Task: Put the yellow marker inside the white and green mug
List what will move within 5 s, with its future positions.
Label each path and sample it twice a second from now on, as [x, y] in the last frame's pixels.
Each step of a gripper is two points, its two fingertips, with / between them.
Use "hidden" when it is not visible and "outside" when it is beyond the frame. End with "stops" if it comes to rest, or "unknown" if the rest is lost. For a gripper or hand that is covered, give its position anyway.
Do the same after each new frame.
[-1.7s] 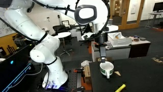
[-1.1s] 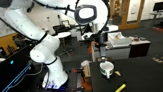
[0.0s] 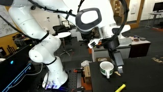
gripper: [121, 72]/[115, 64] [129, 82]/[117, 71] [134, 82]/[120, 72] [135, 78]/[121, 71] [129, 82]/[117, 74] [127, 85]/[115, 77] [125, 88]/[114, 79] [128, 88]/[116, 80] [123, 87]/[113, 79] [121, 89]/[111, 80] outside/[114, 83]

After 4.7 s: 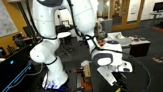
yellow marker: [119, 89] [119, 89] [119, 89] [120, 90] [120, 91] hidden hidden [141, 86] [138, 70] [132, 61] [129, 59]
gripper: [122, 91]/[112, 82] outside/[114, 83] outside/[115, 85] outside/[118, 90] outside/[119, 91] outside outside/[131, 91] [141, 89]/[137, 87] [138, 72]/[135, 72] [132, 61]/[129, 62] [130, 57]/[127, 58]

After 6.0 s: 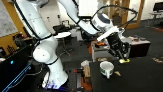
yellow marker: [125, 61] [119, 58] [114, 55] [111, 57] [109, 62] [109, 64] [110, 64] [110, 65] [108, 68] [107, 69] [107, 69]
gripper: [126, 61]/[123, 62] [121, 56]/[118, 57] [116, 55]/[114, 56] [113, 58]/[110, 58] [110, 63]/[107, 63] [110, 65]/[107, 65] [112, 65]/[109, 65] [112, 66]/[108, 66] [115, 65]/[106, 65] [120, 57]/[108, 59] [123, 56]/[111, 57]

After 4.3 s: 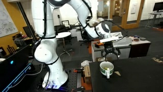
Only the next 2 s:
gripper: [118, 61]/[107, 62] [121, 55]/[110, 57] [125, 60]/[113, 60] [126, 66]/[114, 64] [126, 66]/[114, 64]

